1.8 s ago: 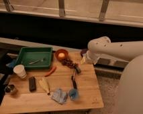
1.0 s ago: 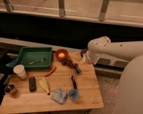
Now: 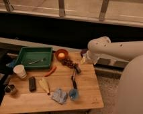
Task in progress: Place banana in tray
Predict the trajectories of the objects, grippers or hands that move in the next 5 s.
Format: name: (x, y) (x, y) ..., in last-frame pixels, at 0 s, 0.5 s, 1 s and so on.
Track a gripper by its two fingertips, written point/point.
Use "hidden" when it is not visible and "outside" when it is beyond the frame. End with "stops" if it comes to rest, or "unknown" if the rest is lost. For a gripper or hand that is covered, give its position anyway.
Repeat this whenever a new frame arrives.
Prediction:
robot's right gripper: (82, 64)/(95, 63) (82, 64)/(95, 62) (73, 67)/(85, 62) (63, 73)/(74, 67) (56, 73)/(67, 67) (54, 75)/(65, 68) (42, 83)/(53, 75) (39, 85)/(49, 77) (40, 87)/(49, 79) (37, 89)/(47, 80) (39, 87)/(47, 81)

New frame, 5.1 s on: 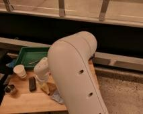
yellow banana: (44, 87) (44, 87) (42, 84) (40, 71) (39, 68) (39, 65) (36, 57) (35, 53) (35, 53) (39, 52) (42, 52)
robot's right gripper: (40, 87)/(46, 81) (43, 84)/(43, 83) (41, 80)/(42, 79) (41, 68)/(41, 67) (40, 64)/(40, 63) (39, 62)/(40, 61) (35, 53)/(36, 53) (34, 49)/(35, 48) (35, 49)/(36, 49) (37, 50)/(38, 49) (44, 48)/(44, 48)

